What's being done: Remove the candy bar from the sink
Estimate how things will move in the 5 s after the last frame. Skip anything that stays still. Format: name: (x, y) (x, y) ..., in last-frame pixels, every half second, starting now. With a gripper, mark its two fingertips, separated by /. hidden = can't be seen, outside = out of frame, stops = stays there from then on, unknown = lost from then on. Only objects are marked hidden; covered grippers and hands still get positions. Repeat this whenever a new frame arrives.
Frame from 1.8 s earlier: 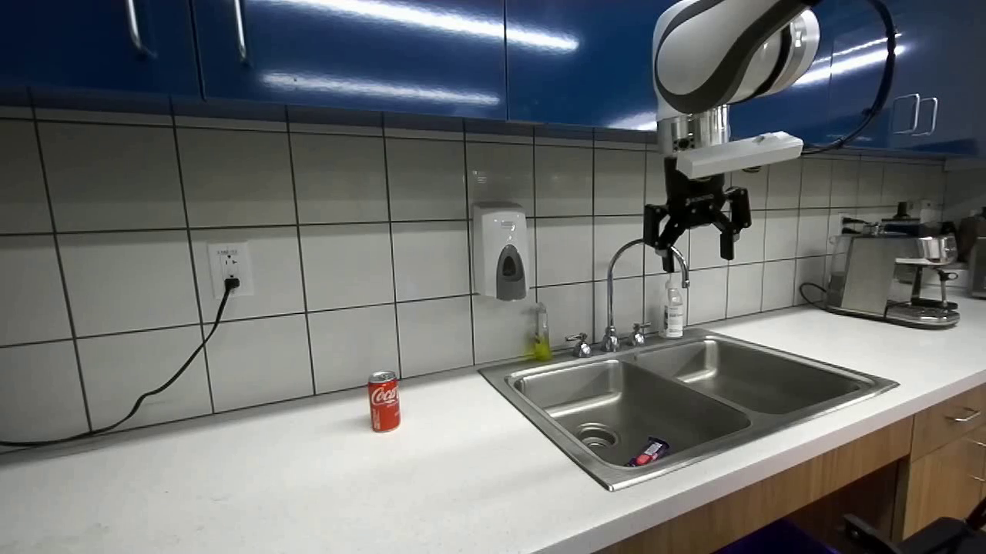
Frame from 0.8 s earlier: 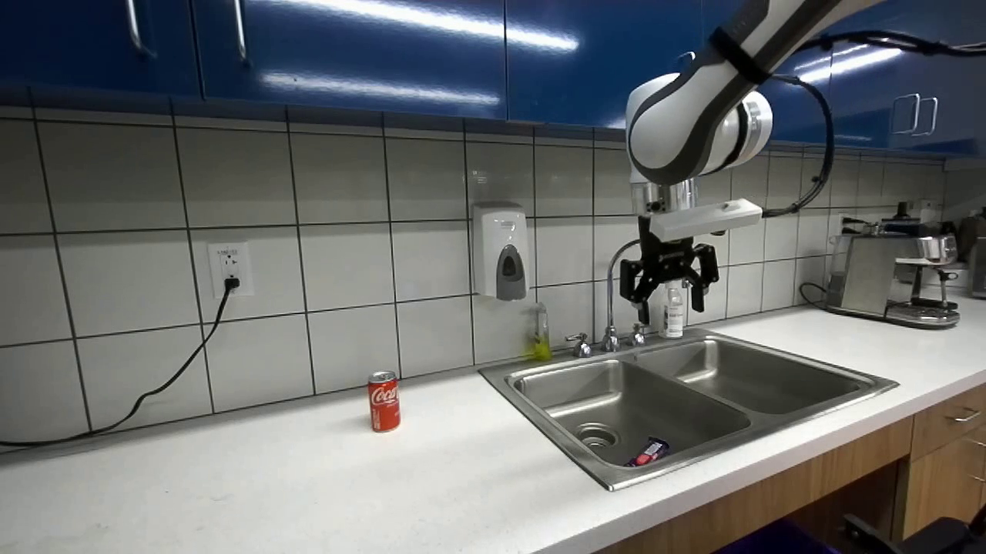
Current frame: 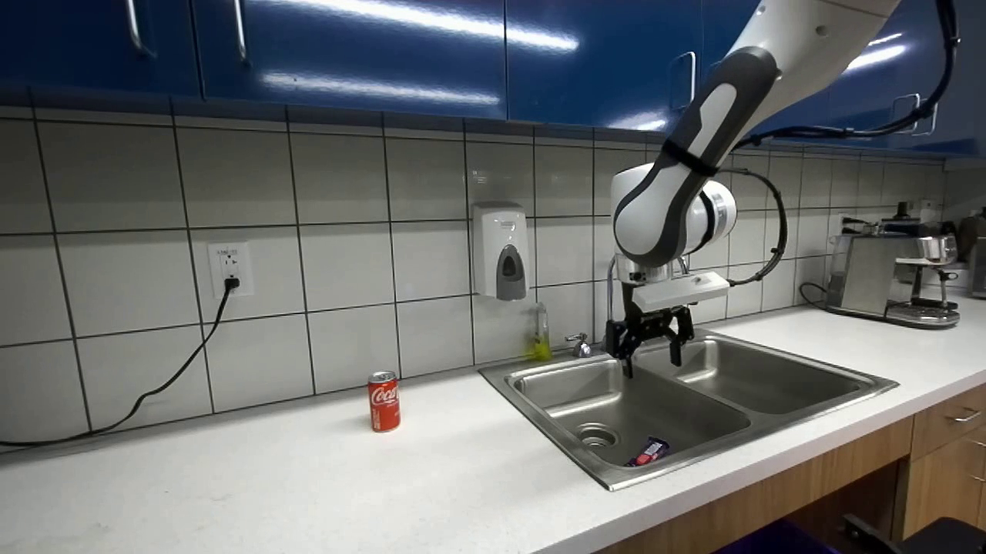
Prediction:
gripper: (673, 364)/(631, 376) (666, 382)/(626, 393) (664, 398)/(626, 409) (664, 417)/(626, 427) (666, 429)/(627, 438) (667, 433)/(628, 443) (667, 433)/(628, 443) (669, 435)/(629, 442) (671, 440)/(628, 442) (671, 443)/(628, 441) (672, 449)/(629, 445)

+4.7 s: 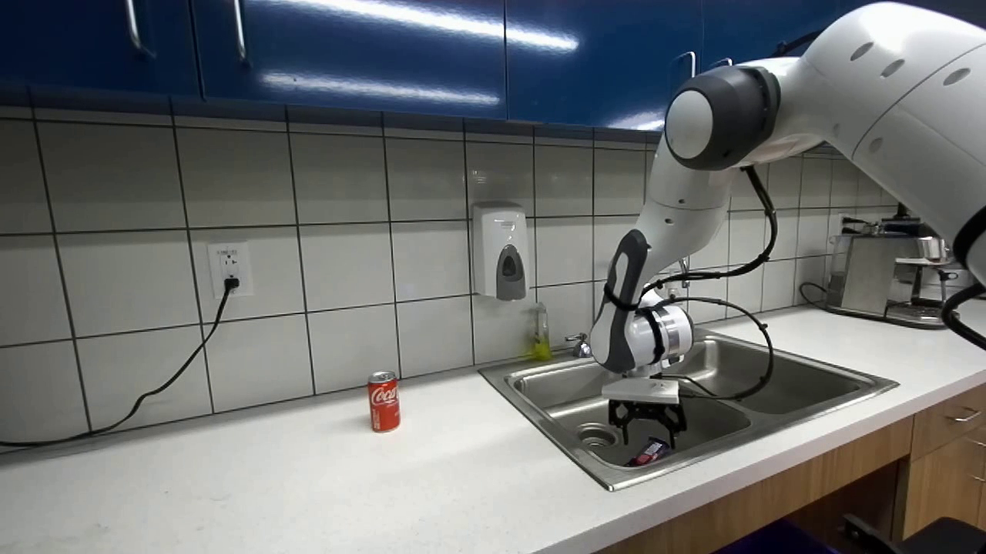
purple candy bar: (649, 454) (649, 454) (649, 454) (649, 454) (649, 455) (649, 455) (649, 455) (650, 450) (643, 432) (639, 416) (626, 410)
gripper: (672, 445)/(629, 443) (671, 450)/(629, 446) (672, 451)/(631, 447) (673, 453)/(633, 448) (673, 453)/(635, 449) (661, 452)/(643, 450) (664, 452)/(646, 450) (665, 446)/(646, 445) (657, 427)/(639, 428) (651, 409)/(633, 411) (636, 403)/(618, 407)

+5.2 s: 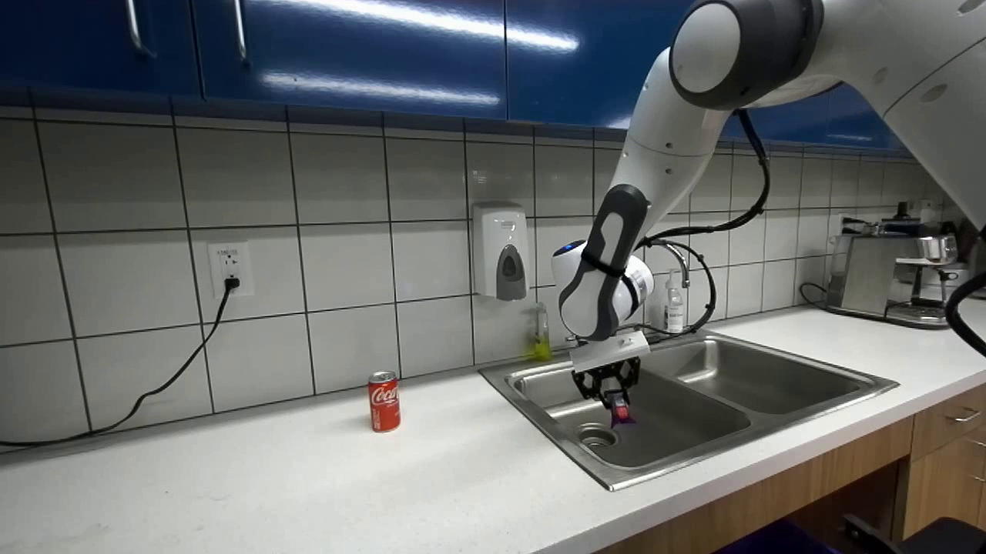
purple candy bar: (619, 409) (602, 407) (584, 411) (560, 425) (542, 441) (532, 460) (524, 479) stops
gripper: (626, 401)/(608, 407) (607, 398)/(588, 405) (583, 400)/(565, 409) (556, 414)/(539, 425) (532, 429)/(516, 443) (518, 451)/(503, 466) (516, 452)/(492, 478) (523, 437)/(491, 468) (544, 420)/(512, 448) (588, 402)/(551, 424) (628, 393)/(585, 408)

